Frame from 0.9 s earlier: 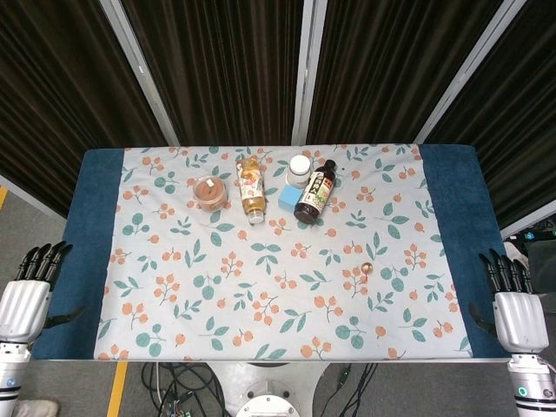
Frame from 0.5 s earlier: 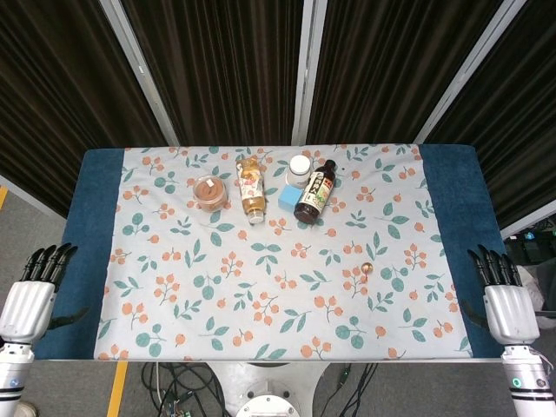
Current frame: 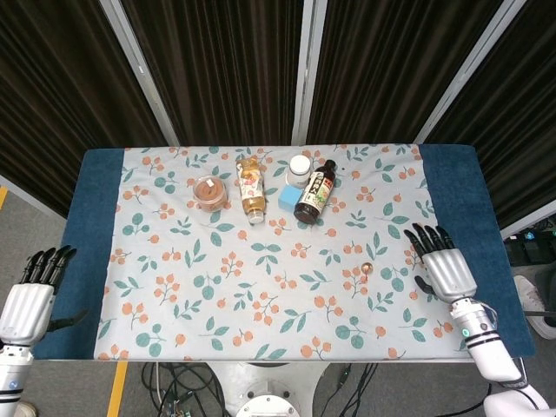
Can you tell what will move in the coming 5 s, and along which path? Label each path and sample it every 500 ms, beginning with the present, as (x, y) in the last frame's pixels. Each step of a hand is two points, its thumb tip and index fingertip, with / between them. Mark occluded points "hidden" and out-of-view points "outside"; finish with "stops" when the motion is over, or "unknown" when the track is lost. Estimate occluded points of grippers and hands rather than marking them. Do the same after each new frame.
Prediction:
small gold bell: (367, 268) (367, 268) (367, 268) (367, 268) (367, 268) (367, 268) (367, 268) (369, 259) (373, 254) (381, 255) (378, 259)
right robot hand: (415, 277)/(405, 230) (383, 273)/(367, 230) (373, 272)/(359, 243) (368, 270)/(358, 251) (369, 268)/(364, 259) (369, 268)/(365, 262) (370, 267)/(366, 263) (374, 258)/(371, 254) (380, 252)/(377, 250) (387, 254)/(385, 251) (384, 258)/(382, 254)

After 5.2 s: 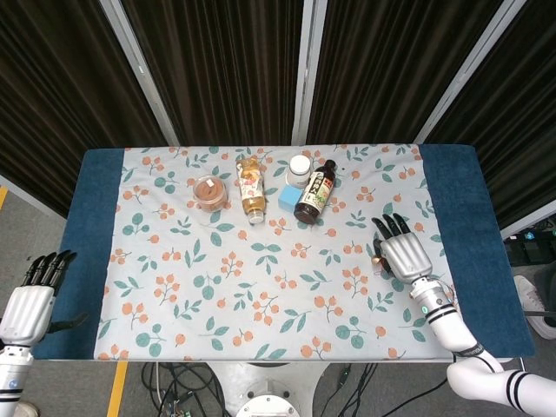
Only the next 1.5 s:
right robot hand: (381, 259)/(379, 255) (376, 260)/(372, 256) (377, 261)/(373, 258) (387, 264)/(375, 231)

